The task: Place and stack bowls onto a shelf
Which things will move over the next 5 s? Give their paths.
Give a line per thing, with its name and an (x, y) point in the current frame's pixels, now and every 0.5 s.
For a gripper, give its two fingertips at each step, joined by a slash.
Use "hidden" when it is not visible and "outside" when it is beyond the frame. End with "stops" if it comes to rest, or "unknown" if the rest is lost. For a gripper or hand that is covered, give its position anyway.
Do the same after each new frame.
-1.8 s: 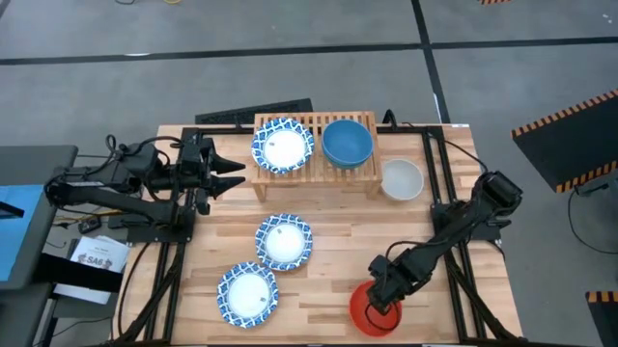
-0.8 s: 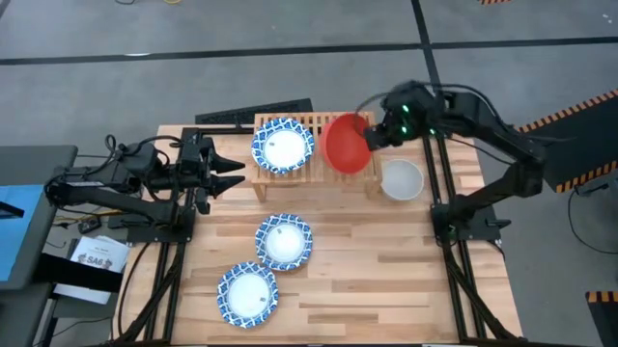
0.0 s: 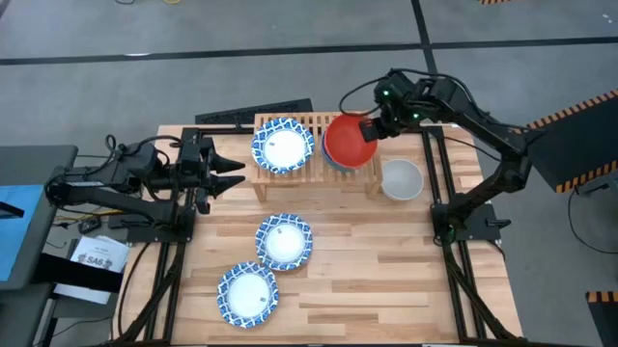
robot's left gripper: (245, 164)/(244, 175) (245, 165)/(244, 176) (244, 164)/(245, 174) (244, 162)/(245, 173) (244, 162)/(245, 173) (244, 162)/(245, 173) (243, 160)/(244, 171) (251, 170)/(251, 182) (248, 219)/(252, 227) (255, 235)/(262, 241) (261, 236)/(268, 240)
robot's right gripper: (370, 136)/(372, 136) (366, 132)/(376, 129) (386, 135)/(391, 132) (371, 123)/(371, 123) (369, 127)/(369, 127) (368, 132)/(368, 132) (378, 134)/(378, 133) (385, 145)/(386, 143) (385, 158)/(389, 155) stops

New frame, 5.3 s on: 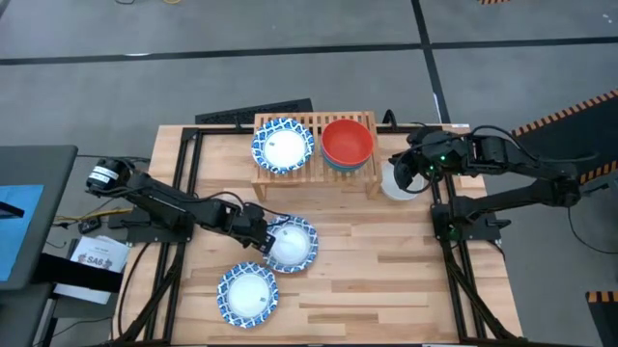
blue patterned paper bowl: (290, 244) (290, 244) (283, 225) (276, 206) (280, 138) (282, 142) stops
blue patterned paper bowl: (247, 294) (247, 294) (239, 298) (231, 303) stops
robot's left gripper: (261, 236)/(268, 240) (262, 235)/(270, 239) (270, 240)/(274, 243) (259, 192)/(259, 192) (258, 127)/(258, 127) (263, 129)/(263, 129) (257, 122)/(264, 125) (246, 106)/(255, 112) (254, 142)/(257, 151) (244, 136)/(247, 144) (244, 136)/(247, 144)
robot's right gripper: (388, 161)/(392, 157) (388, 160)/(392, 157) (387, 159)/(391, 156) (387, 159)/(391, 156) (385, 157)/(388, 154) (385, 157)/(388, 154) (385, 157)/(388, 154) (385, 157)/(388, 154) (385, 157)/(388, 154) (404, 196)/(404, 196) (406, 193)/(406, 193)

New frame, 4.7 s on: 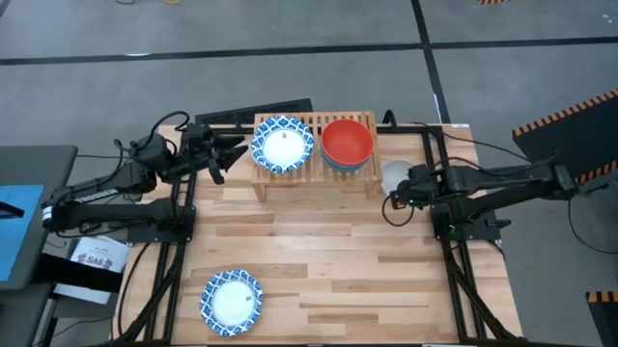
white bowl: (401, 180) (401, 180) (401, 186) (390, 210) (379, 235) (373, 254) (379, 251) (382, 251) (382, 251) (379, 261) (354, 151)
robot's right gripper: (408, 197)/(408, 197) (405, 193)/(405, 193) (406, 205)/(406, 205) (407, 229)/(407, 229) (375, 257)/(375, 257) (339, 264)/(339, 264) (372, 250)/(372, 250) (405, 242)/(411, 239) (399, 246)/(408, 242) (391, 254)/(392, 254) (372, 153)/(373, 153)

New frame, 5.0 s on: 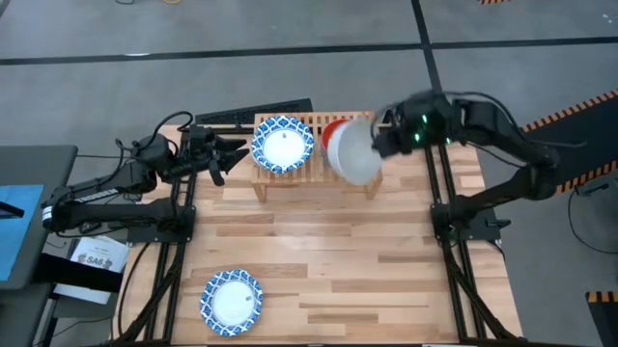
white bowl: (354, 151) (348, 138) (353, 137) (349, 140) stops
blue patterned paper bowl: (231, 303) (231, 303) (231, 303) (231, 303) (231, 303) (231, 303) (231, 303) (231, 303) (232, 301) (232, 300) (242, 268)
robot's left gripper: (246, 139)/(248, 147) (247, 141)/(249, 149) (246, 141)/(249, 149) (246, 141)/(249, 149) (246, 141)/(249, 149) (247, 143)/(249, 151) (252, 188)/(249, 194) (230, 253)/(229, 265) (230, 265)/(229, 277) (229, 275)/(229, 282) (238, 251)/(238, 251)
robot's right gripper: (372, 153)/(373, 153) (365, 135)/(369, 135) (371, 129)/(374, 129) (366, 126)/(376, 124) (389, 148)/(398, 141) (378, 170)/(382, 161) stops

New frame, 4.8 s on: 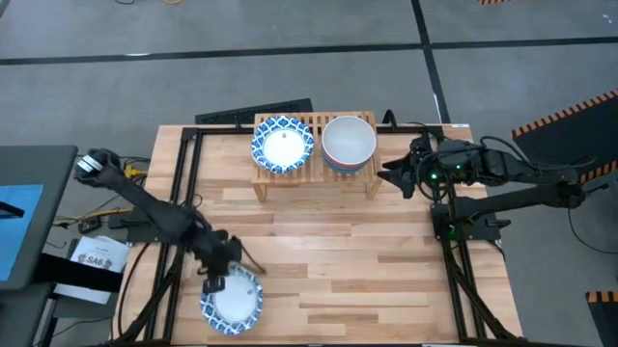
blue patterned paper bowl: (232, 300) (257, 220) (282, 140) stops
robot's left gripper: (230, 275)/(230, 275) (258, 178)/(258, 178) (265, 123)/(265, 123) (265, 123)/(266, 123) (258, 112)/(264, 120) (267, 113)/(271, 122) (252, 159)/(250, 170) (253, 173)/(250, 183) (248, 191)/(248, 191) (234, 196)/(234, 196) (234, 200)/(234, 200)
robot's right gripper: (377, 174)/(382, 166) (374, 175)/(379, 167) (367, 178)/(373, 170) (366, 178)/(372, 171) (366, 178)/(372, 171) (365, 178)/(371, 171) (361, 176)/(364, 166) stops

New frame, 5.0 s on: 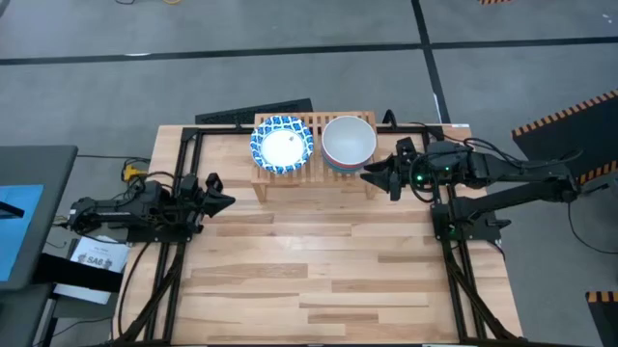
robot's left gripper: (234, 200)/(234, 200) (244, 209)/(244, 209) stops
robot's right gripper: (361, 175)/(364, 168) (380, 193)/(381, 192) (390, 200)/(390, 200) (386, 209)/(386, 209) stops

